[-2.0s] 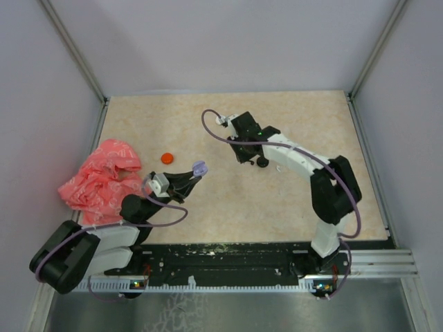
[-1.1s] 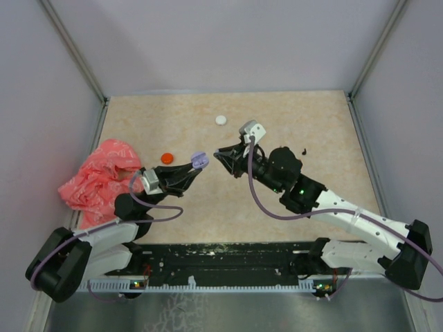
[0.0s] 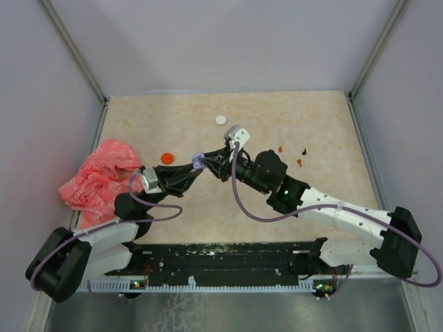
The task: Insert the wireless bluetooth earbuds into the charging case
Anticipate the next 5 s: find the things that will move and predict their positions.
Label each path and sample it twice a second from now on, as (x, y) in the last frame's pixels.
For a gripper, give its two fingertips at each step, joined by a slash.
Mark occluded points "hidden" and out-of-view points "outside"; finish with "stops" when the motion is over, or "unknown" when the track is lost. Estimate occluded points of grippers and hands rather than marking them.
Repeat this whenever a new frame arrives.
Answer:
purple charging case: (199, 160) (199, 160) (200, 160) (203, 165) (207, 176) (207, 176) (209, 175) (217, 184) (222, 194) stops
pink crumpled bag: (102, 182) (102, 182) (102, 182) (102, 182) (102, 182) (102, 182) (102, 182) (102, 184) (102, 188) stops
robot's left gripper: (199, 164)/(202, 168) (199, 164)/(202, 168) (199, 164)/(202, 168) (202, 168)/(204, 171) (206, 177)/(208, 181) (207, 178)/(208, 182) (207, 177)/(209, 180) (214, 185)/(216, 186) (219, 196)/(221, 196) (200, 191)/(213, 190) (163, 167)/(184, 163)
robot's right gripper: (200, 158)/(203, 155) (198, 160)/(200, 158) (196, 163)/(204, 154) (201, 156)/(214, 143) (203, 170)/(211, 156) (202, 179)/(206, 167) (207, 178)/(211, 165) (228, 169)/(241, 160) (239, 166)/(252, 159) stops

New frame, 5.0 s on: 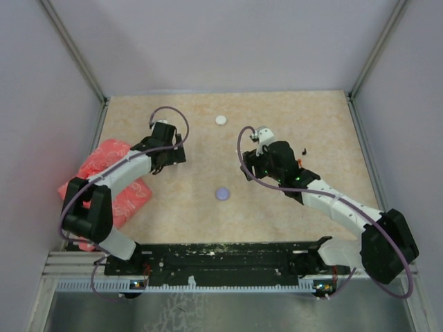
orange charging case: hidden (167, 158) hidden hidden hidden (208, 165) (217, 169) (219, 170) (222, 172) (227, 174) (228, 180)
pink crumpled bag: (105, 191) (105, 191) (104, 191) (104, 190) (104, 189) (102, 184) stops
robot's left gripper: (159, 163)/(180, 158) (155, 162)/(175, 156) (160, 162)/(174, 156) (164, 162)/(174, 159) (184, 164)/(196, 165) (204, 161)/(214, 168) (218, 165)/(226, 176) (219, 164)/(227, 175) (216, 163)/(228, 180) (220, 172)/(227, 190) (227, 177)/(229, 192)
robot's right gripper: (242, 167)/(255, 160) (242, 167)/(255, 160) (241, 167)/(255, 160) (240, 169)/(253, 161) (240, 163)/(253, 157) (231, 157)/(243, 151) (218, 164)/(227, 159) (216, 170)/(221, 167) (221, 171)/(223, 169) (228, 174)/(230, 171) (229, 180)/(229, 176)

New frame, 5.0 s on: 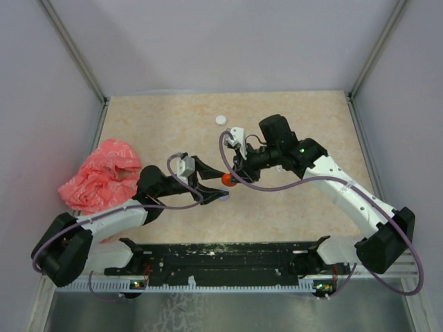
orange charging case: (228, 180) (228, 182) (227, 182) (230, 182) (220, 178) (212, 175) (209, 174) (210, 176) (211, 178) (210, 177) (208, 174)
robot's left gripper: (226, 176)/(228, 192) (230, 183)/(230, 187) (229, 183)/(229, 187) (230, 186)/(230, 190) (220, 181)/(222, 184) (209, 177)/(211, 180) (208, 177)/(210, 180) (209, 180)/(211, 183) (210, 182)/(212, 185) (211, 182)/(213, 186) (209, 178)/(211, 181)
robot's right gripper: (229, 180)/(229, 176) (228, 183)/(229, 179) (229, 183)/(230, 177) (231, 174)/(233, 167) (240, 157)/(246, 150) (270, 149)/(279, 147) (293, 157)/(302, 156) (295, 157)/(303, 157) (293, 161)/(300, 161) (296, 161)/(300, 161) (287, 159)/(290, 159)

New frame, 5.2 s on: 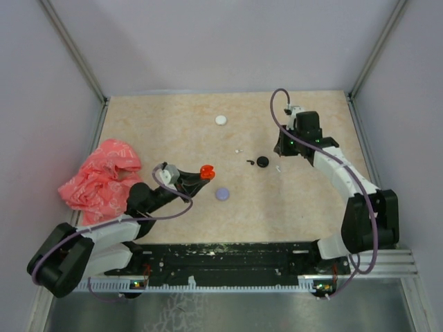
orange charging case: (207, 172) (206, 164) (211, 158) (211, 159) (210, 159) (210, 158) (209, 158) (207, 157) (204, 158) stops
orange earbud: hidden hidden (226, 147) (217, 155) (211, 158) (210, 159) (209, 160) (207, 159) (205, 160) stops
robot's left gripper: (207, 175)/(209, 178) (207, 167)/(209, 170) (211, 161)/(213, 164) (212, 162)/(214, 166) (212, 162)/(214, 166) (212, 161)/(214, 166) (210, 161)/(212, 165) (207, 160)/(209, 164) (205, 161)/(207, 164) stops
robot's right gripper: (275, 150)/(278, 149) (246, 143)/(248, 142) (226, 148)/(228, 146) (216, 153)/(217, 151) (211, 156)/(213, 154) (211, 158)/(213, 156) (210, 159)/(216, 154) (224, 150)/(235, 144) (268, 143)/(280, 142) (277, 148)/(285, 148) (278, 149)/(283, 149)

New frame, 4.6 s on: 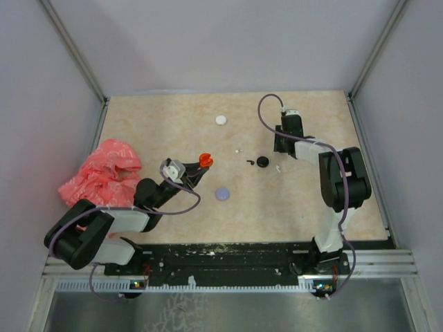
robot's right gripper: (277, 147)/(284, 147) (279, 150)/(283, 150) (275, 151)/(278, 150) (242, 180)/(244, 178) (242, 198)/(245, 196) (248, 196)/(253, 192) (264, 186)/(269, 183) (256, 181)/(263, 179) (256, 183)/(263, 183) (258, 184)/(261, 184) (251, 170)/(254, 169)

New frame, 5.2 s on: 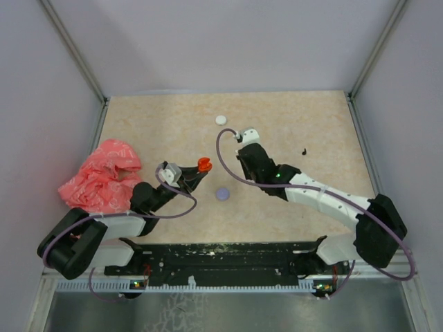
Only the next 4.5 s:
orange charging case: (204, 165) (212, 168) hidden (216, 172) (217, 172) (218, 174) (219, 174) (219, 171) (217, 168) (218, 174)
orange earbud: (205, 167) (213, 170) hidden hidden hidden hidden hidden hidden hidden (218, 178)
robot's left gripper: (204, 168)/(207, 171) (211, 171)/(213, 174) (215, 173)/(217, 177) (217, 174)/(218, 178) (217, 175)/(218, 179) (218, 177)/(219, 180) (218, 178)/(219, 181) (217, 175)/(219, 178) stops
robot's right gripper: (247, 164)/(250, 163) (229, 157)/(232, 154) (213, 166)/(215, 162) (213, 169)/(214, 165) (213, 170)/(214, 166) (214, 173)/(214, 170) (213, 175)/(214, 172) (209, 173)/(210, 169) (206, 174)/(210, 167) (214, 163)/(223, 150)

